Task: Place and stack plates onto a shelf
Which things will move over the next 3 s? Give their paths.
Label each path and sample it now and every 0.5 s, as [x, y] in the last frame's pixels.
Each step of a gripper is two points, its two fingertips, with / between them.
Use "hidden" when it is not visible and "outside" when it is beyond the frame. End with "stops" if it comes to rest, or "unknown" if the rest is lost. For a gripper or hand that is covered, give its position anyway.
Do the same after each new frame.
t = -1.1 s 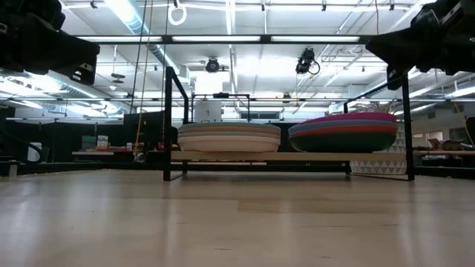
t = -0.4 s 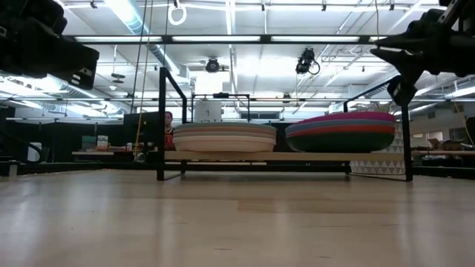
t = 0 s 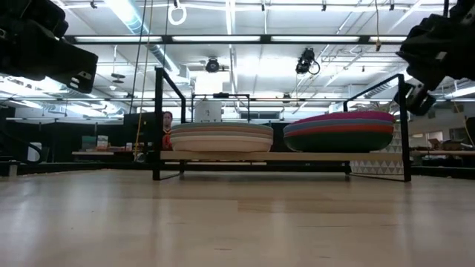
robot's left gripper: [97, 61]/[97, 61] [95, 71]/[95, 71] stops
robot's right gripper: [402, 45]/[398, 53] [448, 36]/[439, 44] [438, 40]/[429, 48] stops

